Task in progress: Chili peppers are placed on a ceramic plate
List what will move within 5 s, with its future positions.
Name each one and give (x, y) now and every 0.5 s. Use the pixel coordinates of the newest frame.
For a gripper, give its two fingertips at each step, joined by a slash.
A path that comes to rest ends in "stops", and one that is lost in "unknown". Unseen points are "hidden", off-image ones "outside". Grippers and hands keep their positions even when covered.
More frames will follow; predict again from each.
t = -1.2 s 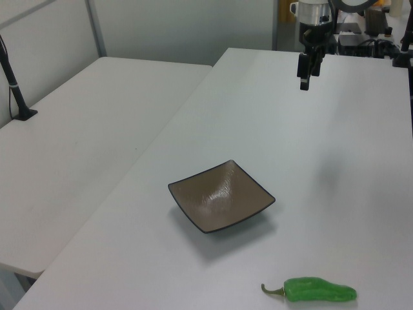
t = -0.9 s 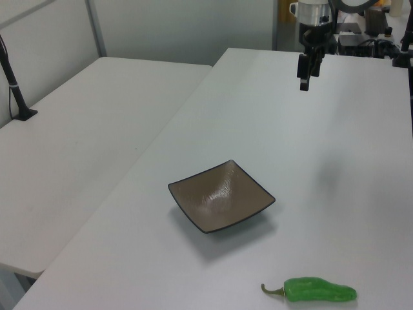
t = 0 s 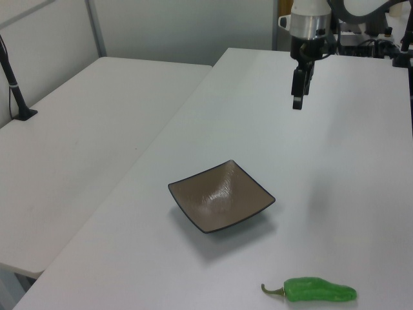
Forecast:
green chili pepper: (315, 290) (315, 290) (315, 290) (315, 290) (315, 290) (315, 290) (314, 289) (310, 275) (298, 233) (272, 194) (241, 181)
gripper: (305, 95)/(298, 109) (304, 131)/(306, 148) (310, 191)/(317, 213) (318, 228)/(330, 254) (317, 258)/(328, 287) (314, 277)/(322, 307) (316, 291)/(319, 303) (310, 283)/(313, 295) (305, 234)/(310, 245) (273, 193)/(276, 202) (244, 180)/(245, 188)

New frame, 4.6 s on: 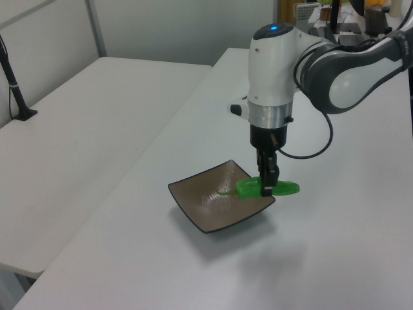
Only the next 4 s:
green chili pepper: (263, 188) (237, 182) (228, 196) (225, 202) stops
gripper: (266, 188)/(268, 197) (237, 180)/(237, 188) (229, 186)/(226, 198) (229, 177)/(224, 196) (265, 148)/(263, 170) (294, 100)/(289, 120) (317, 74)/(308, 90) (322, 72)/(310, 86) (320, 76)/(308, 88)

